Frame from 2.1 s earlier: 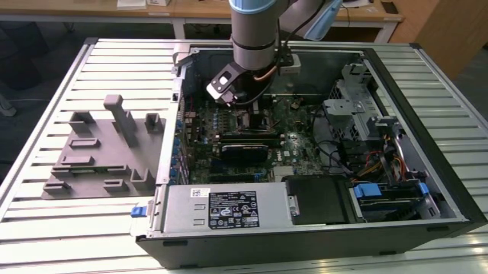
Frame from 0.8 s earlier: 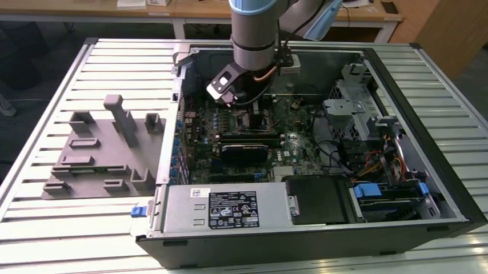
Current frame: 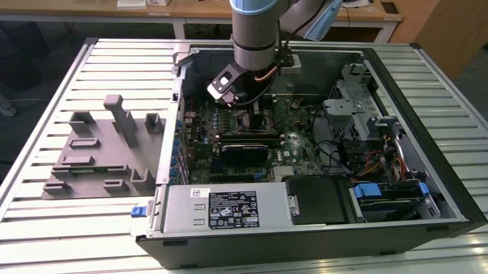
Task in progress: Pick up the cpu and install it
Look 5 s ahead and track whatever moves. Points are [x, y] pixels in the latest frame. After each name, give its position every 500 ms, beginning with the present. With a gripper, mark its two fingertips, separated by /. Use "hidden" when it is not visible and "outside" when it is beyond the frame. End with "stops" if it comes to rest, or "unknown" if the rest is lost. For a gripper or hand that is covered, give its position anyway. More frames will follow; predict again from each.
gripper: [255, 129]/[253, 115] [255, 129]/[253, 115] [255, 130]/[253, 114] [255, 130]/[253, 114] [255, 127]/[254, 111] [256, 123]/[254, 107] [256, 119]/[255, 103] [257, 114]/[255, 98] [257, 111]/[256, 95] stops

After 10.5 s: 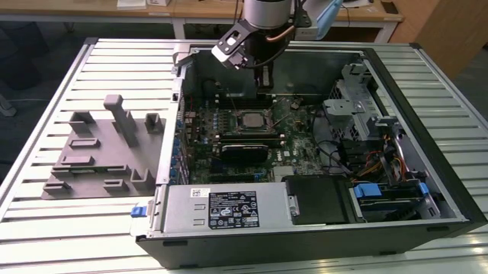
gripper: [260, 99]/[260, 99] [267, 99]/[267, 99] [274, 99]/[274, 99] [279, 99]/[279, 99] [285, 99]/[285, 98] [291, 99]/[291, 98] [297, 99]/[297, 98] [299, 99]/[299, 99] [299, 101]/[299, 101] stops

